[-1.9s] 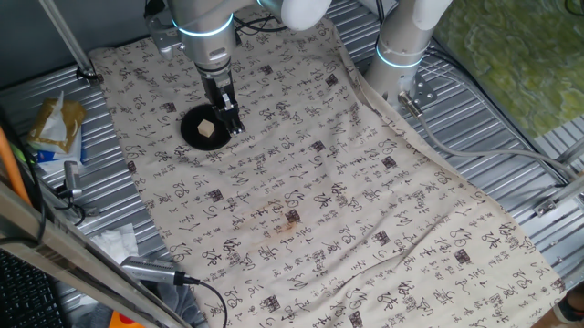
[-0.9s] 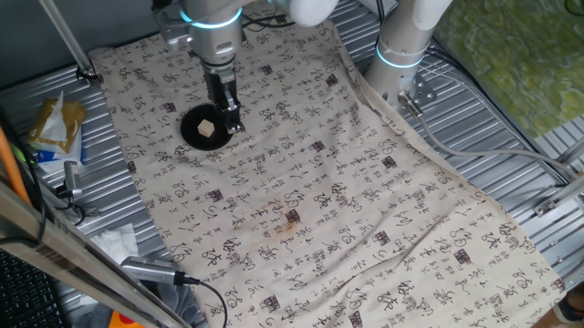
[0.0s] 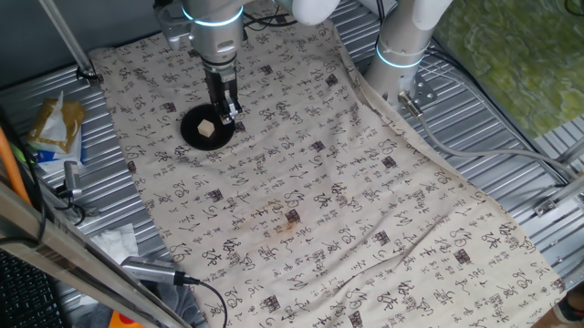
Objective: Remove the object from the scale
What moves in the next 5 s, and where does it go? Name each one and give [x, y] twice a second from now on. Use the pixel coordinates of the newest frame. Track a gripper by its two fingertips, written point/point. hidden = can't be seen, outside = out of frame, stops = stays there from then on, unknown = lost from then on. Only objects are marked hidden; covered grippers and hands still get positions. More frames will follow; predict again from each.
gripper: [225, 121]/[225, 121] [225, 121]/[225, 121] [225, 121]/[225, 121] [228, 126]/[222, 116] [226, 126]/[216, 111] [223, 124]/[215, 112] [223, 124]/[215, 112] [223, 124]/[215, 112] [223, 124]/[215, 112] [227, 128]/[220, 116] [227, 127]/[221, 115]

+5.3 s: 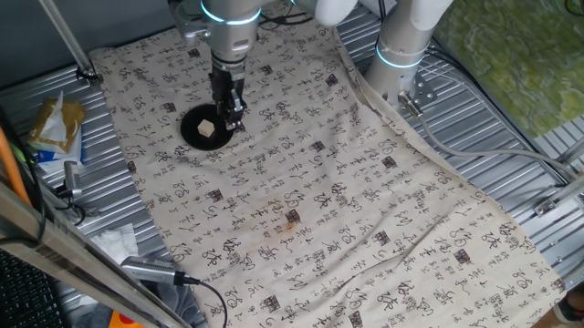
gripper: [229, 126]/[223, 114] [227, 126]/[222, 116] [227, 126]/[222, 117] [228, 127]/[218, 111] [218, 126]/[206, 110] [207, 126]/[195, 111] [201, 123]/[187, 109] [199, 123]/[185, 109] [200, 124]/[185, 112] [201, 125]/[186, 112] [203, 129]/[188, 116]

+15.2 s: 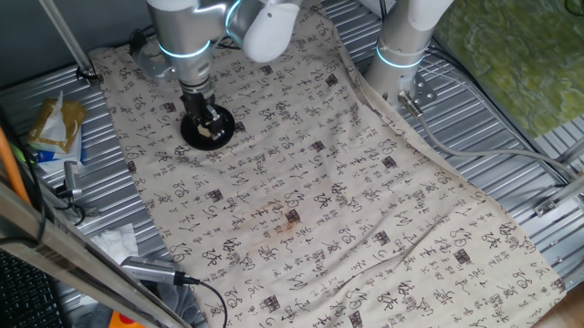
small wooden cube: [206, 128] [206, 128] [206, 128] [206, 128] [206, 128] [204, 128] [203, 127] [203, 126] [206, 131] [212, 142] [218, 152]
gripper: [214, 138]/[199, 126] [217, 135]/[200, 125] [215, 133]/[198, 123] [211, 134]/[195, 124] [211, 134]/[195, 124] [207, 133]/[198, 126] [206, 132]/[199, 127] [206, 129]/[199, 124] [208, 139]/[201, 133] [215, 149]/[209, 142] [222, 158]/[216, 152]

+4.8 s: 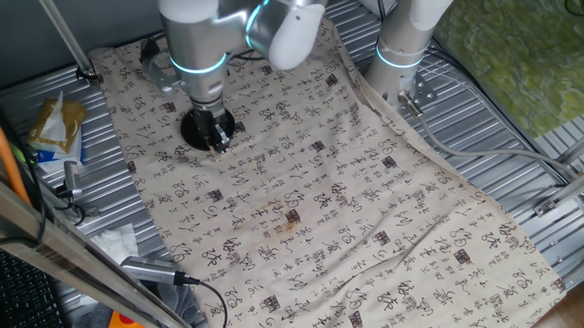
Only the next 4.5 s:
gripper: [219, 155]/[213, 148] [222, 161]/[216, 154] [222, 161]/[216, 154] [221, 162]/[216, 155] [222, 160]/[216, 154] [222, 161]/[215, 155] [223, 161]/[215, 155] [235, 173]/[228, 166] [257, 194]/[250, 186] [271, 210]/[265, 202]

